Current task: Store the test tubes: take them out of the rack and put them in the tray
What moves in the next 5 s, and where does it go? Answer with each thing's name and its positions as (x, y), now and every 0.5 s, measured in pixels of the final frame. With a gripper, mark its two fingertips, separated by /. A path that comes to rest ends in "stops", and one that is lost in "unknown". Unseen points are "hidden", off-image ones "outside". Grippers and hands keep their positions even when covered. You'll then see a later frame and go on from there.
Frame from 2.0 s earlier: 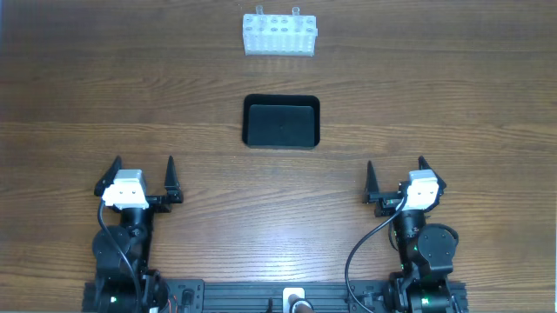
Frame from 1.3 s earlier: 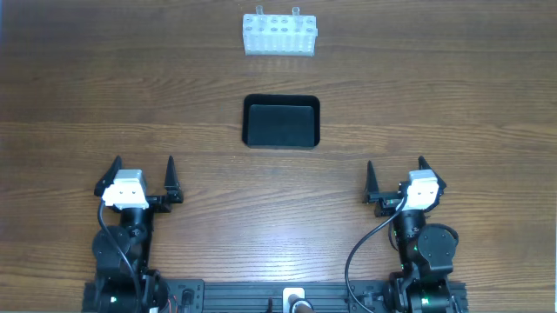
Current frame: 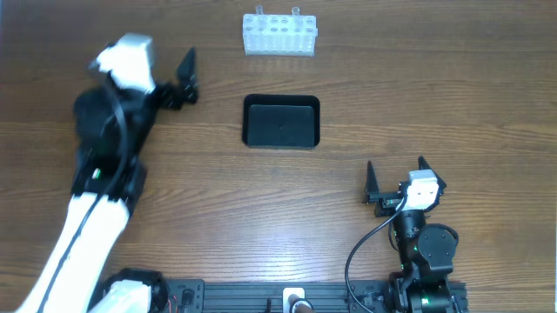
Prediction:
robot's left gripper: (142, 39)/(193, 49) (224, 2)/(268, 12) (243, 14)/(283, 19) (243, 20)/(283, 20) (249, 23)/(289, 23) (251, 22)/(287, 21) (254, 25)/(279, 24) (259, 23)/(273, 23) (259, 25)/(269, 25) (259, 25)/(266, 24) (259, 23)/(263, 22)

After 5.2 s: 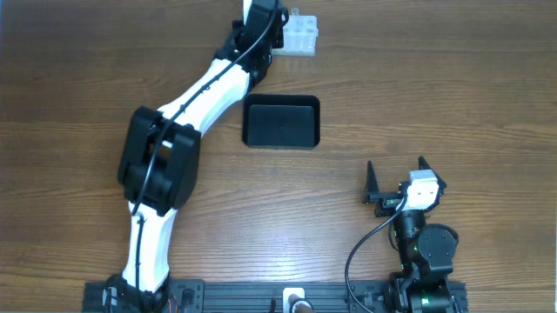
clear test tube: hidden hidden (262, 103) (258, 110) (254, 120) (253, 124) stops
robot's left gripper: (258, 17)/(262, 16) outside (254, 78)/(259, 77) (251, 97)/(256, 96) (253, 101)/(257, 101) (254, 108)/(258, 108) (254, 106)/(259, 106) (252, 106)/(261, 106) outside (251, 12)/(274, 9) (253, 11)/(271, 8)

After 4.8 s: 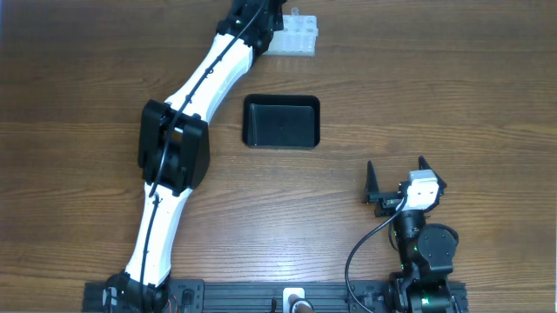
clear test tube: hidden hidden hidden hidden (266, 49) (271, 84) (272, 115) (269, 123) stops
robot's left gripper: (248, 8)/(270, 5) (258, 12)/(268, 10) (261, 11)/(265, 11) (260, 7)/(265, 6) outside (266, 76)/(271, 75) (269, 98)/(274, 98) (268, 103)/(272, 103) (268, 105)/(272, 105) (268, 107)/(273, 106) (262, 109)/(272, 109)

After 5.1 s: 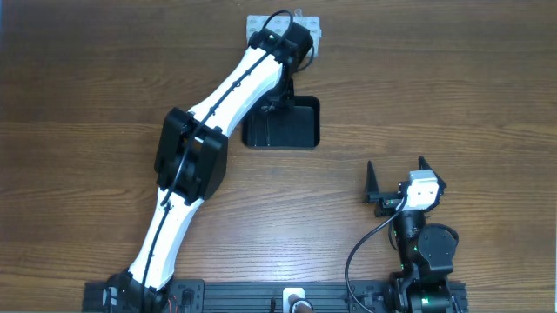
robot's left gripper: (261, 109)/(274, 109) (247, 70)/(280, 67) outside (73, 61)/(131, 52) (88, 138)/(147, 137) (116, 151)/(167, 153) (125, 157)/(173, 160) stops

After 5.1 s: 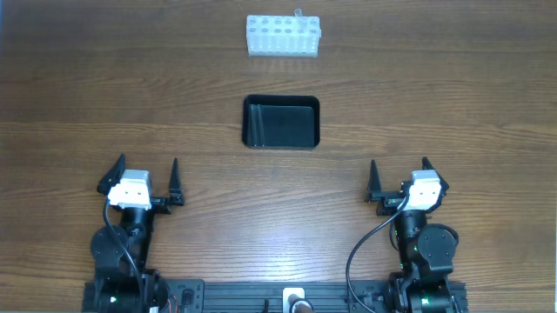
robot's right gripper: (374, 161)/(421, 158) (379, 156)/(428, 154) (379, 100)/(430, 96) (343, 51)/(387, 38) (298, 36)/(338, 21) (285, 23)/(324, 14) (286, 16)/(325, 11) (286, 19)/(326, 16) (290, 26)/(323, 23) (293, 27)/(322, 25) (298, 27)/(321, 25)

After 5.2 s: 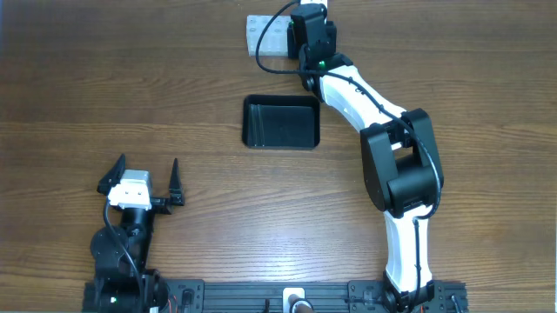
robot's right gripper: (300, 27)/(320, 25) (302, 25)/(317, 24) (301, 21)/(317, 20) (301, 24)/(316, 23) (304, 23)/(313, 23) (305, 22)/(311, 22) (304, 21)/(307, 21) (303, 13)/(306, 13) outside (290, 45)/(293, 45) (276, 85)/(278, 85)

